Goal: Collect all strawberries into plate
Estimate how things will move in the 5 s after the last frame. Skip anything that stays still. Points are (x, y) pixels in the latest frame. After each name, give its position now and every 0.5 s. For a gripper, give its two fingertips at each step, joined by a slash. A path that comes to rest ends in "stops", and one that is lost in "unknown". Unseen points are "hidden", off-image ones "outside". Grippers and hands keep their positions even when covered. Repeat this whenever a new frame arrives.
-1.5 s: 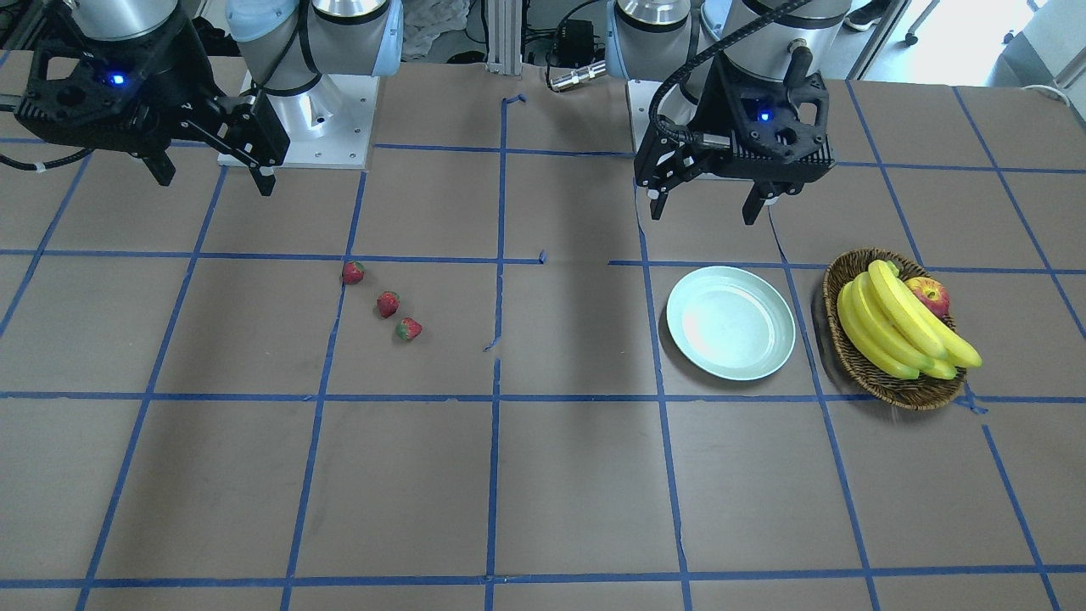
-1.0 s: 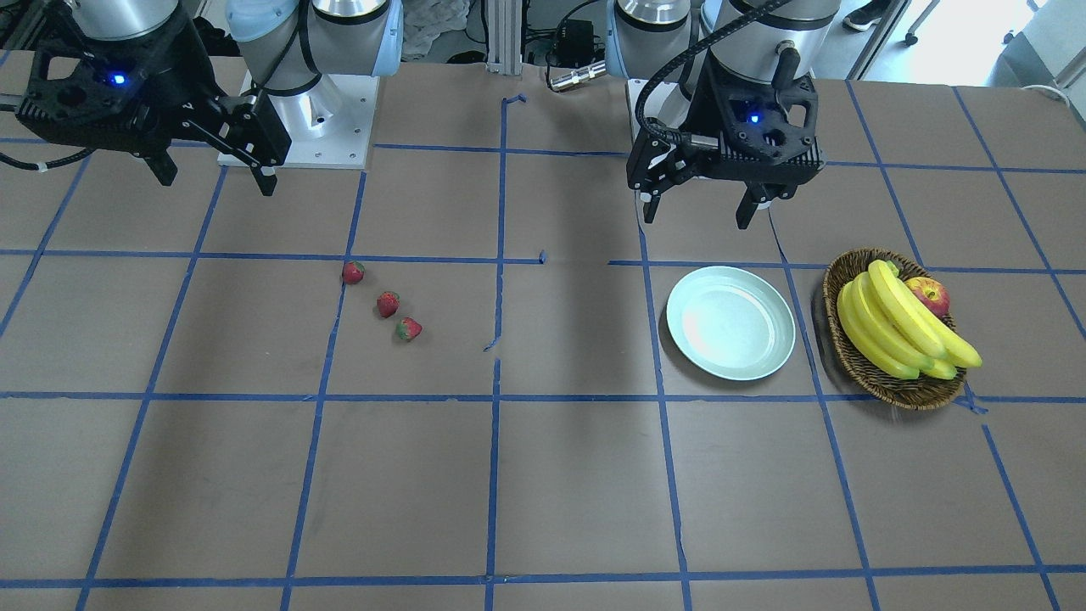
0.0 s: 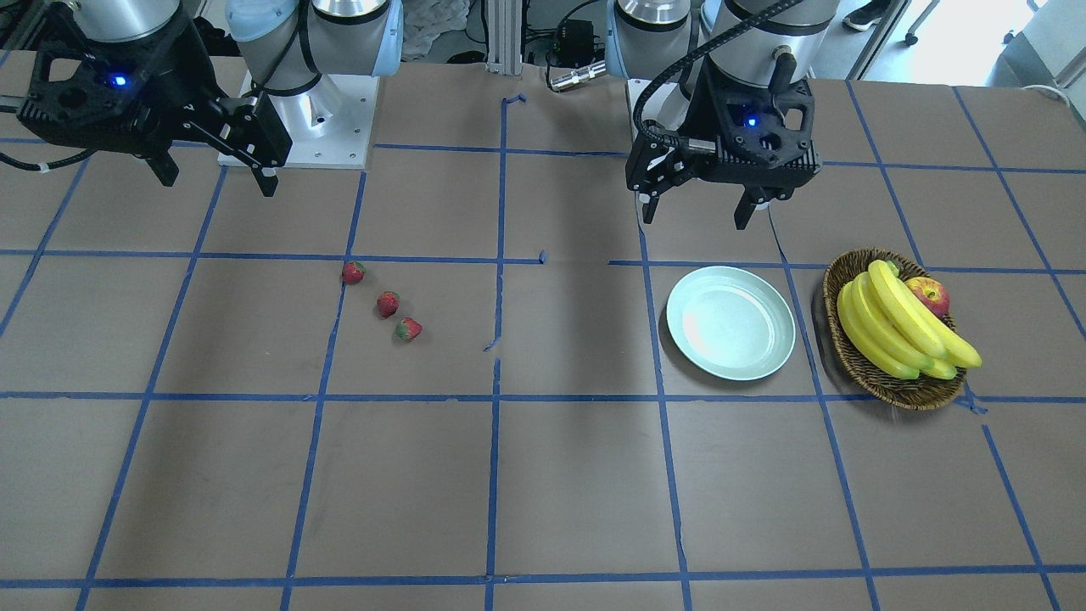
red strawberry: (353, 273) (353, 273) (353, 273) (353, 273) (353, 273) (353, 273) hidden hidden hidden (521, 336) (521, 336)
robot's right gripper: (268, 191)/(177, 182) (278, 214)/(190, 205) (320, 255)/(247, 247) (364, 273)/(304, 268) (384, 276)/(328, 273) (375, 279)/(339, 277) (363, 295)/(345, 293) (434, 313)/(415, 310) (522, 330)/(504, 327) (541, 336)/(503, 328) (474, 333)/(415, 322)

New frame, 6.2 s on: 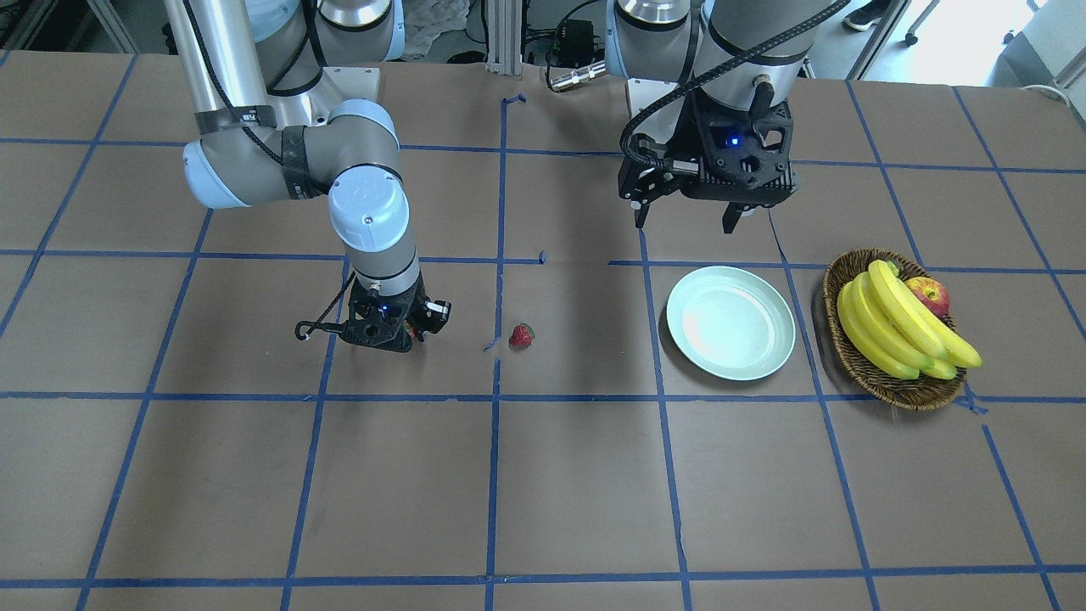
robot's right gripper: (428, 335)/(395, 329) (431, 344)/(411, 341) (518, 323)/(498, 319) (562, 301)/(543, 298) (569, 304)/(535, 298) (489, 307)/(432, 297) (426, 302)/(370, 294) (413, 303)/(380, 299) (410, 308)/(389, 306) (494, 327)/(473, 323) (590, 330)/(570, 327)

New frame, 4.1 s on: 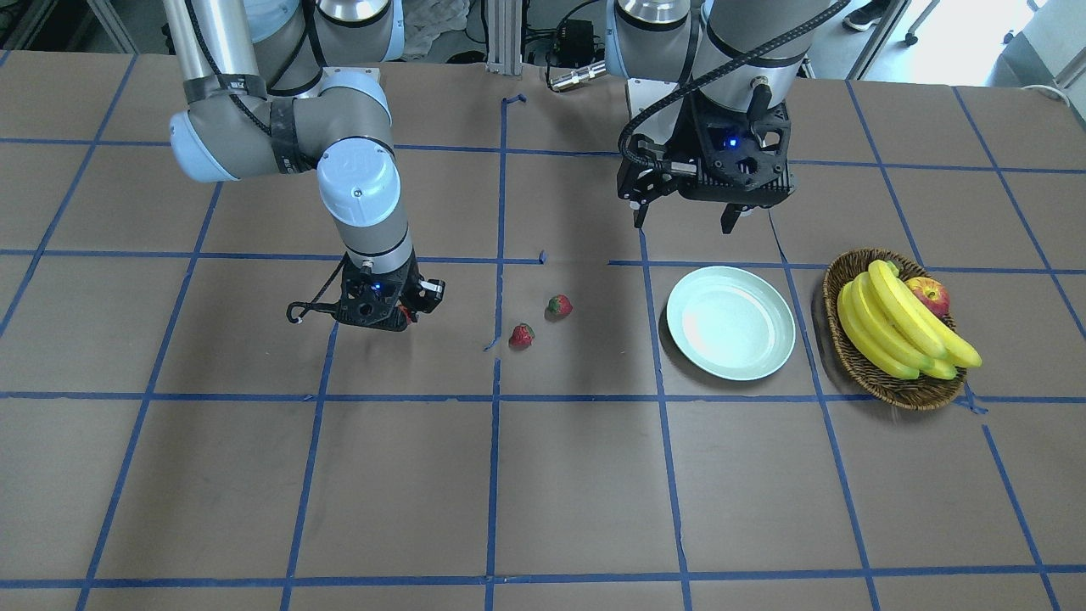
red strawberry: (402, 314) hidden hidden hidden hidden (626, 353) (626, 353) (626, 353) (626, 353) hidden hidden
robot's left gripper: (722, 227)/(642, 223) (722, 225)/(642, 222) (722, 225)/(642, 221) (723, 223)/(643, 220) (723, 223)/(643, 219) (722, 225)/(642, 221) (722, 227)/(642, 224) (712, 256)/(638, 255) (669, 320)/(609, 319) (654, 342)/(601, 342) (642, 355)/(608, 355)
robot's right gripper: (419, 315)/(398, 312) (536, 326)/(515, 322) (596, 329)/(575, 326) (587, 321)/(537, 316) (429, 263)/(358, 262) (347, 200)/(265, 201) (320, 204)/(231, 202) stops

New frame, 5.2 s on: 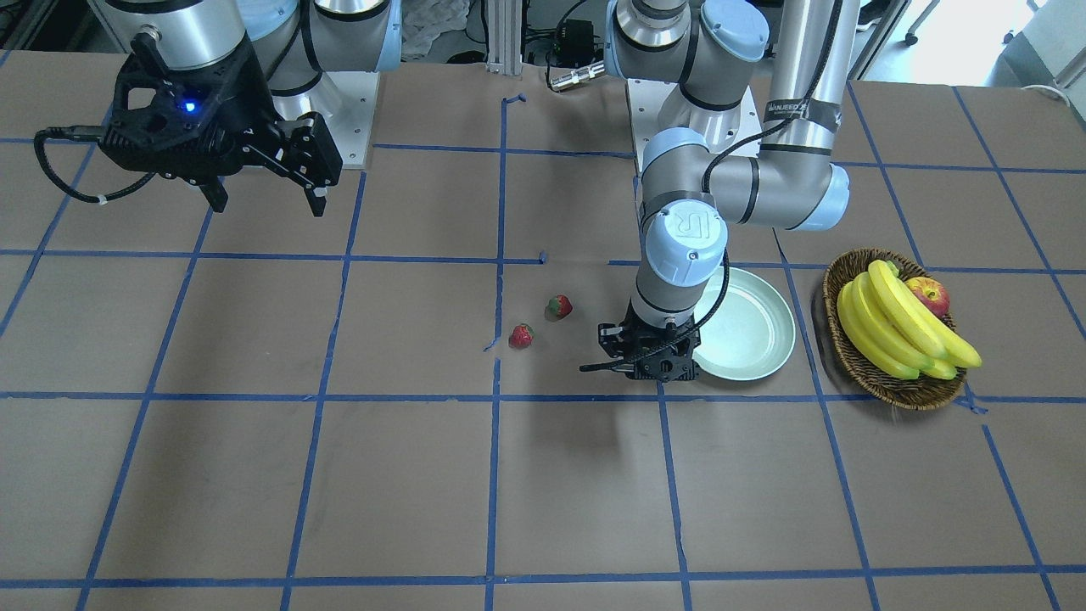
red strawberry with green top: (558, 307) (558, 307) (558, 307) hidden hidden hidden hidden hidden hidden (719, 280) (719, 280)
robot's left gripper: (650, 360)/(627, 361) (708, 327)/(685, 327) (721, 311)/(683, 310) (641, 307)/(586, 311) (589, 299)/(542, 304) (573, 308)/(553, 310) (605, 321)/(583, 323) (728, 307)/(706, 307) (747, 314)/(702, 314) (650, 326)/(592, 337) (557, 327)/(506, 339)

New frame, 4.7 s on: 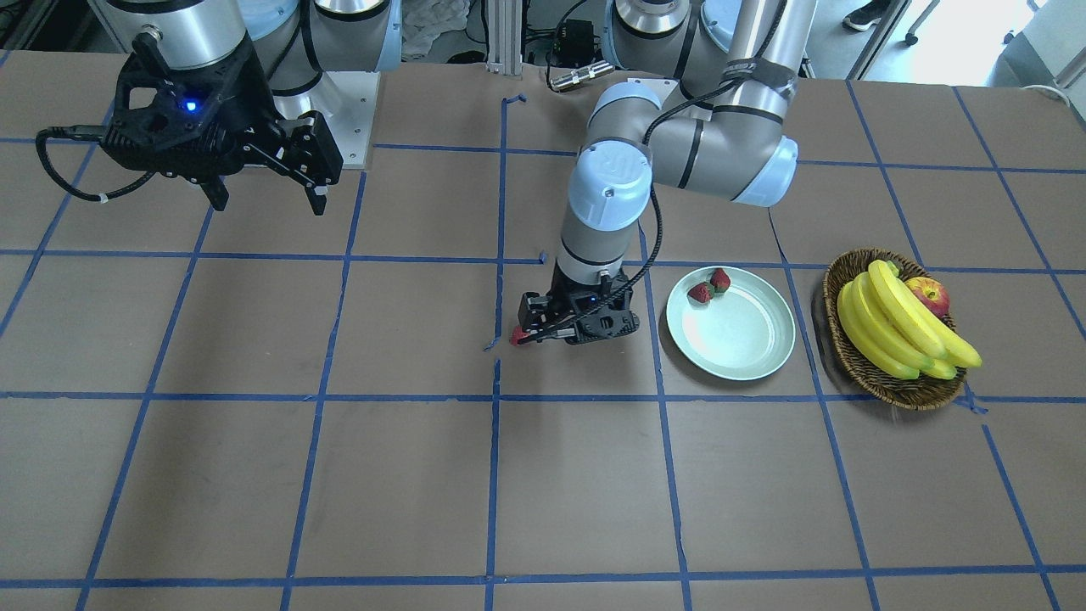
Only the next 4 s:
red strawberry: (521, 336) hidden hidden hidden hidden (721, 331) (713, 341) stops
robot's left gripper: (600, 326)/(545, 338) (548, 328)/(501, 339) (537, 337)/(516, 341) (647, 335)/(625, 338) (734, 310)/(712, 310) (772, 301)/(714, 304) (754, 254)/(677, 253) (753, 232)/(671, 230) (756, 236)/(673, 235)

